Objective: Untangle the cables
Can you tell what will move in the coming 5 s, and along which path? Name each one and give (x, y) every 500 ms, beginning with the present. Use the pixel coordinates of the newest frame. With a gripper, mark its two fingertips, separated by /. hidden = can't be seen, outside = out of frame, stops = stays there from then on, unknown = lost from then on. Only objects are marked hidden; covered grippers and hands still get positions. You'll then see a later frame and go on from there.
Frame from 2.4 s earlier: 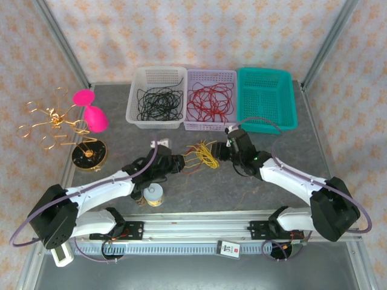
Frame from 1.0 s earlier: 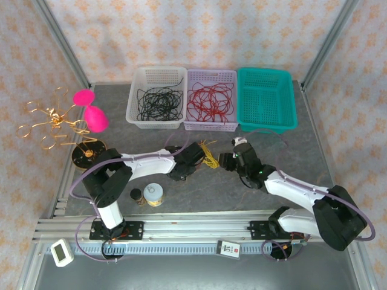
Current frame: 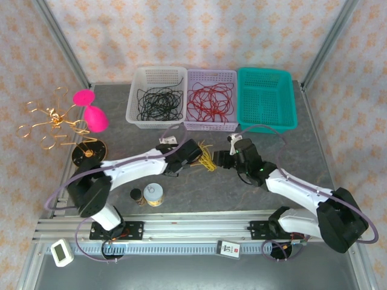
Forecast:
red cable: (195, 157) (193, 149) (191, 140) (189, 132) (190, 114) (175, 79) (202, 101) (205, 103) (208, 105) stops
short yellow cable: (204, 158) (201, 159) (198, 160) (194, 162) (197, 162) (202, 163) (202, 145) (202, 145) (203, 146) (203, 147) (203, 149)
long yellow cable: (206, 155) (201, 154) (197, 152) (192, 151) (196, 151) (203, 151) (206, 141) (206, 142) (206, 142) (206, 143) (205, 145)
yellow cable bundle: (206, 157) (201, 156) (197, 155) (192, 154) (196, 154) (202, 154) (204, 144) (205, 144) (205, 144) (205, 145) (204, 148)
robot's left gripper: (174, 161)/(174, 161) (167, 140)/(167, 140) (177, 130)/(178, 130) (188, 128)/(188, 128) (183, 104)/(184, 104) (176, 78)/(176, 78) (189, 81)/(190, 81) (208, 80)/(208, 80) (199, 97)/(203, 96) (201, 100)/(213, 100) (175, 125)/(187, 125)
robot's right gripper: (215, 154)/(223, 153) (193, 159)/(204, 156) (188, 159)/(199, 153) (192, 151)/(197, 149) (198, 153)/(199, 153) (204, 159)/(212, 158) (212, 144)/(225, 142) (227, 150)/(239, 151) (225, 159)/(237, 160) (212, 145)/(222, 147) (206, 139)/(215, 140)

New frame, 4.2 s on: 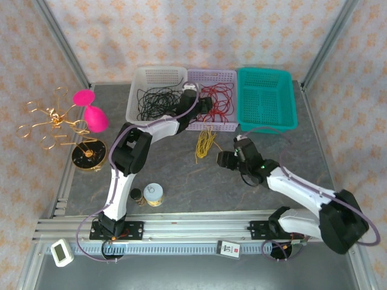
short yellow cable: (203, 146) (203, 148) (206, 152) (206, 166) (207, 166) (198, 158) (189, 150) (188, 154) (187, 156) (189, 153) (187, 150)
long yellow cable: (206, 142) (205, 144) (206, 148) (206, 159) (208, 162) (202, 155) (196, 148) (196, 151) (197, 153) (199, 151) (207, 156)
yellow cable bundle: (205, 144) (204, 146) (206, 151) (206, 164) (207, 164) (201, 157) (195, 150) (196, 153) (196, 155) (198, 152) (206, 157)
robot's left gripper: (201, 100)/(209, 99) (187, 106)/(200, 106) (175, 130)/(184, 130) (174, 143)/(182, 143) (177, 152)/(183, 152) (176, 152)/(182, 152) (186, 148)/(192, 150) (187, 141)/(194, 144) (190, 148)/(194, 150) (186, 151)/(193, 154) (186, 154)/(187, 154)
robot's right gripper: (221, 157)/(233, 158) (207, 137)/(217, 139) (209, 142)/(213, 143) (209, 158)/(221, 157) (201, 139)/(210, 137) (198, 144)/(202, 142) (202, 129)/(202, 129) (204, 135)/(204, 135) (203, 136)/(203, 136) (207, 134)/(207, 134) (213, 137)/(213, 137)

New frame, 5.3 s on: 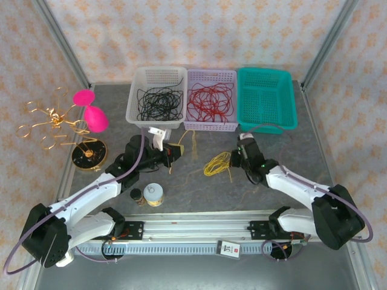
short yellow cable: (184, 144) (186, 135) (189, 137) (194, 136) (194, 136) (190, 137) (191, 123) (193, 124) (206, 120) (264, 94) (258, 109)
long yellow cable: (219, 164) (226, 165) (225, 165) (226, 163) (227, 161) stops
robot's left gripper: (183, 147)/(183, 147) (186, 139)/(186, 139) (191, 140)/(191, 141) (189, 142)/(189, 142) (186, 144)/(187, 145) (185, 147)/(185, 147) (188, 132)/(188, 132) (190, 133)/(190, 133) (188, 132)/(194, 135) (182, 136)/(190, 141) (180, 139)/(187, 143)
robot's right gripper: (235, 153)/(235, 153) (236, 146)/(248, 149) (199, 148)/(207, 144) (210, 137)/(210, 137) (226, 121)/(228, 120) (250, 102)/(268, 108) (202, 116)/(205, 127) (195, 113)/(197, 119) (198, 112)/(198, 112) (272, 74)/(272, 74) (261, 97)/(261, 97)

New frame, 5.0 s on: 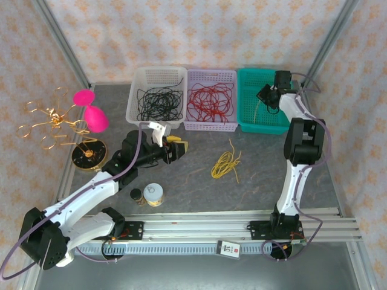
long yellow cable: (227, 160) (227, 160) (227, 160) (227, 160) (225, 161) (229, 155) (224, 147) (222, 146) (221, 146) (219, 144) (216, 143)
yellow cable bundle: (225, 167) (225, 167) (225, 167) (224, 167) (223, 166) (228, 159) (219, 158) (217, 159) (217, 160) (214, 160) (211, 159)
robot's left gripper: (180, 139)/(187, 143) (182, 142)/(188, 145) (184, 148)/(191, 151) (190, 159)/(196, 162) (191, 159)/(197, 162) (200, 147)/(206, 151) (220, 140)/(225, 147) (225, 139)/(227, 142) (227, 139)/(227, 139) (222, 136)/(222, 137) (222, 136)/(222, 136)
robot's right gripper: (261, 97)/(261, 97) (255, 93)/(261, 99) (257, 94)/(265, 100) (228, 144)/(238, 147) (228, 145)/(232, 146) (232, 133)/(232, 133) (229, 122)/(229, 122) (223, 123)/(223, 123) (221, 121)/(223, 121) (238, 119)/(248, 121) (225, 136)/(232, 139)

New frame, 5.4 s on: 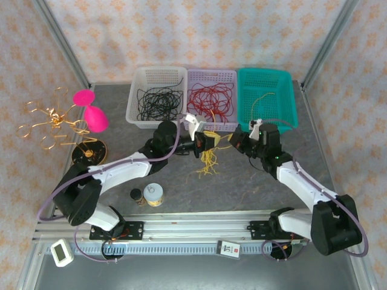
long yellow cable: (214, 141) (214, 141) (213, 140) (206, 143) (211, 149) (211, 151) (200, 135) (195, 129) (193, 129) (191, 128) (190, 125)
yellow cable bundle: (209, 159) (211, 156) (214, 154) (206, 156) (212, 162) (210, 164) (206, 148) (203, 142) (201, 142) (199, 142) (206, 144)
robot's left gripper: (220, 137)/(220, 137) (208, 146)/(208, 146) (206, 140)/(206, 140) (207, 137)/(207, 137) (211, 144)/(211, 144) (212, 149)/(212, 149) (204, 129)/(204, 130) (196, 123)/(196, 123) (194, 120)/(194, 120) (194, 122)/(194, 122) (185, 113)/(185, 113)
robot's right gripper: (229, 138)/(230, 138) (226, 147)/(227, 147) (233, 141)/(236, 148) (241, 139)/(249, 147) (216, 143)/(224, 145) (215, 144)/(224, 145) (207, 151)/(217, 148) (201, 139)/(212, 135) (198, 145)/(210, 140) (199, 144)/(202, 143) (213, 152)/(214, 152)

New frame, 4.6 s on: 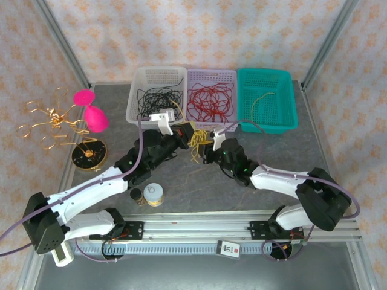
long yellow cable: (190, 128) (190, 125) (186, 124) (159, 115) (102, 82) (167, 88) (195, 116) (201, 116) (207, 116) (222, 105) (236, 93)
yellow cable bundle: (199, 142) (208, 145) (213, 143) (217, 144) (235, 153) (231, 160) stops
robot's left gripper: (192, 122)/(193, 122) (182, 113)/(183, 113) (167, 112)/(168, 112) (152, 112)/(152, 112) (94, 69)/(94, 69) (161, 87)/(161, 87) (191, 117)/(191, 117) (194, 118)/(194, 118) (204, 115)/(204, 115) (206, 118)/(206, 119) (207, 118)/(207, 119)
robot's right gripper: (199, 144)/(201, 144) (213, 151)/(214, 151) (219, 145)/(219, 145) (221, 142)/(221, 142) (243, 156)/(243, 156) (234, 151)/(245, 155) (227, 117)/(235, 125) (221, 111)/(228, 119) (223, 114)/(233, 113) (217, 136)/(223, 126) (215, 129)/(216, 128)

